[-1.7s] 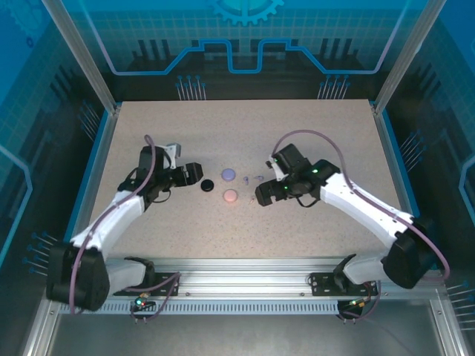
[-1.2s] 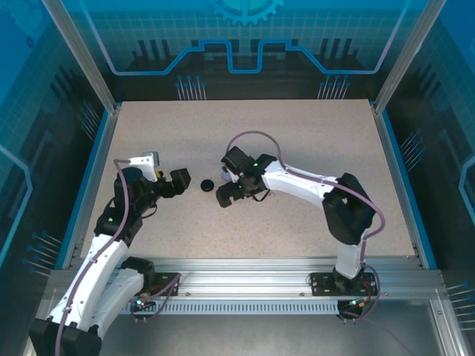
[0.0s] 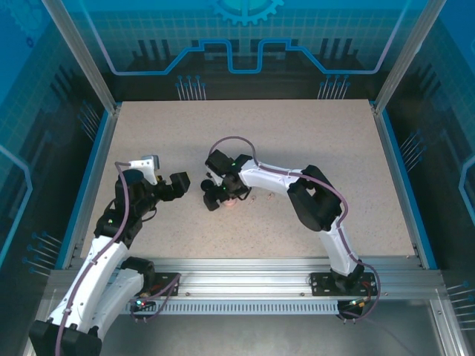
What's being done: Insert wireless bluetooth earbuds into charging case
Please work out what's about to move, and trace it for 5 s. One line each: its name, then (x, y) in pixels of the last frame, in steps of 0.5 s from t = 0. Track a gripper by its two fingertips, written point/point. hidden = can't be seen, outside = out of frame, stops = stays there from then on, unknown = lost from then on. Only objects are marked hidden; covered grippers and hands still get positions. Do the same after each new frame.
pink round charging case: (230, 199) hidden hidden hidden hidden hidden hidden hidden hidden (235, 186) (235, 186)
robot's left gripper: (159, 176)/(184, 174) (160, 177)/(184, 174) (160, 177)/(184, 174) (158, 178)/(182, 175) (147, 183)/(172, 178) (141, 184)/(167, 178) (140, 184)/(167, 178) (159, 188)/(182, 181) (204, 187)/(215, 180) (223, 191)/(230, 186) (230, 190)/(235, 187)
robot's right gripper: (212, 204)/(233, 194) (213, 211)/(234, 200) (210, 216)/(231, 206) (215, 215)/(231, 197) (218, 217)/(224, 195) (220, 215)/(222, 197) (220, 213)/(222, 201) (228, 207)/(230, 195) (236, 195)/(241, 184) (232, 193)/(236, 182) (231, 195)/(235, 184)

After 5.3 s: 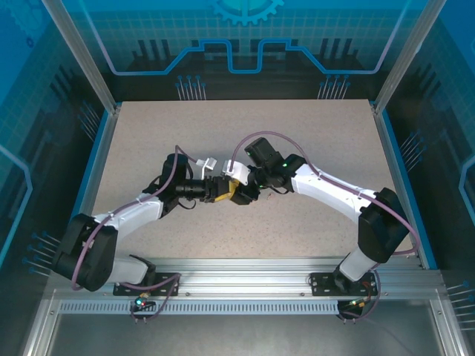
pink round charging case: hidden hidden (242, 191) (242, 193) (241, 191) (239, 189) (237, 187) (235, 186) (233, 185) stops
robot's right gripper: (231, 196)/(235, 185) (231, 198)/(238, 180) (257, 194)/(271, 171) (252, 199)/(263, 173) (245, 190)/(254, 168) (245, 182)/(255, 161) (248, 178)/(260, 158) (268, 169)/(285, 160) (271, 192)/(288, 193) (266, 193)/(280, 194) (265, 195)/(277, 196)

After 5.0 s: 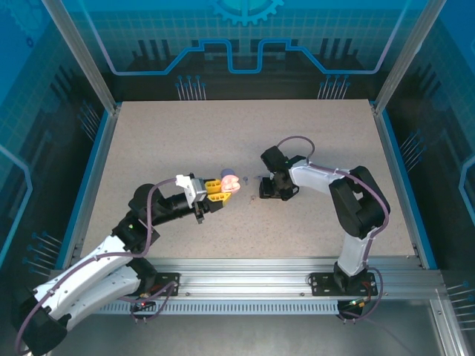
robot's left gripper: (227, 185)/(229, 190) (226, 185)/(229, 190) (226, 185)/(229, 190) (226, 185)/(228, 190) (227, 186)/(230, 190) (234, 182)/(236, 186) stops
robot's right gripper: (265, 195)/(277, 196) (264, 193)/(274, 194) (266, 193)/(273, 194) (268, 194)/(273, 194) (267, 179)/(272, 179) (265, 161)/(270, 161) (248, 169)/(252, 168) (243, 171)/(248, 169) stops

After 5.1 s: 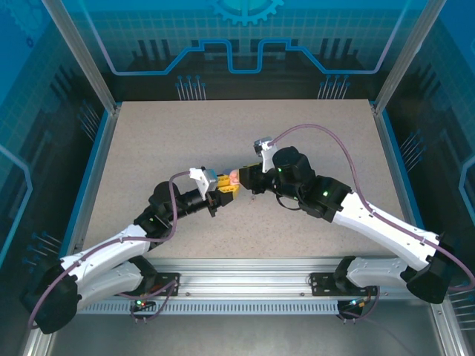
pink round charging case: (237, 178) (236, 178) (236, 178) (236, 177) (236, 177) (231, 176) (223, 174) stops
robot's left gripper: (235, 179)/(237, 183) (235, 179)/(237, 183) (235, 180)/(237, 184) (235, 179)/(237, 183) (234, 178)/(237, 182) (230, 175)/(233, 179) (219, 175)/(222, 179) (218, 177)/(221, 181) stops
robot's right gripper: (240, 170)/(245, 168) (240, 170)/(245, 169) (240, 171)/(245, 170) (240, 171)/(246, 170) (239, 175)/(246, 173) (250, 171)/(274, 166) (258, 191)/(276, 190) (250, 198)/(262, 198) (247, 198)/(257, 198) (244, 197)/(253, 197) (244, 199)/(253, 197)

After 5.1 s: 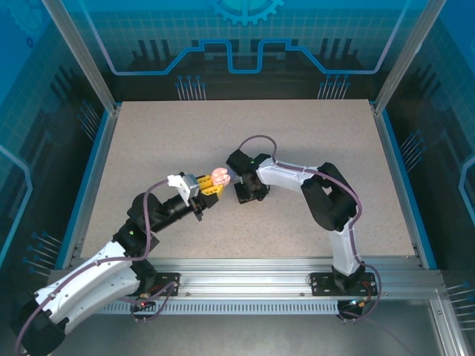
pink round charging case: (220, 177) (220, 177) (221, 176) (226, 175) (232, 174) stops
pink earbud: (223, 179) (223, 179) (224, 179) (229, 178) (234, 177) hidden hidden hidden hidden hidden hidden
robot's left gripper: (217, 178)/(220, 183) (216, 179)/(220, 183) (216, 178)/(220, 183) (223, 176)/(226, 180) (231, 176)/(234, 180) stops
robot's right gripper: (245, 199)/(253, 197) (246, 199)/(251, 198) (253, 198)/(258, 197) (263, 170)/(267, 170) (245, 170)/(248, 168) (229, 171)/(232, 168) (229, 169)/(233, 167) (229, 170)/(233, 167) (228, 171)/(231, 169) (228, 174)/(233, 170) (231, 176)/(248, 163)

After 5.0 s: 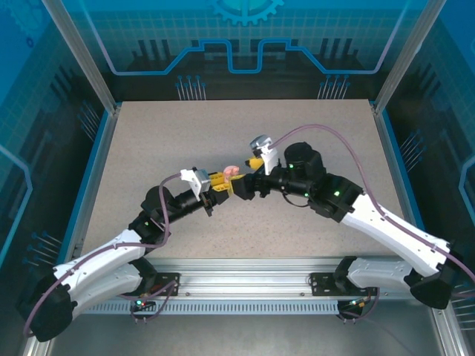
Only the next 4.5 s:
pink round charging case: (231, 174) (231, 174) (232, 176) (232, 178) (220, 185) (205, 193) (209, 208) stops
robot's left gripper: (229, 176)/(232, 180) (229, 176)/(232, 180) (229, 175)/(232, 179) (230, 175)/(232, 180) (218, 184)/(221, 187) (198, 199)/(201, 198) (208, 206)/(211, 205) (204, 209)/(211, 206) (195, 206)/(207, 203) (181, 192)/(195, 190)
robot's right gripper: (231, 176)/(248, 163) (232, 180)/(247, 168) (228, 180)/(238, 169) (233, 178)/(243, 166) (265, 170)/(288, 164) (271, 172)/(295, 169) (271, 174)/(295, 171) (266, 179)/(290, 174) (240, 176)/(263, 165) (220, 174)/(241, 163)

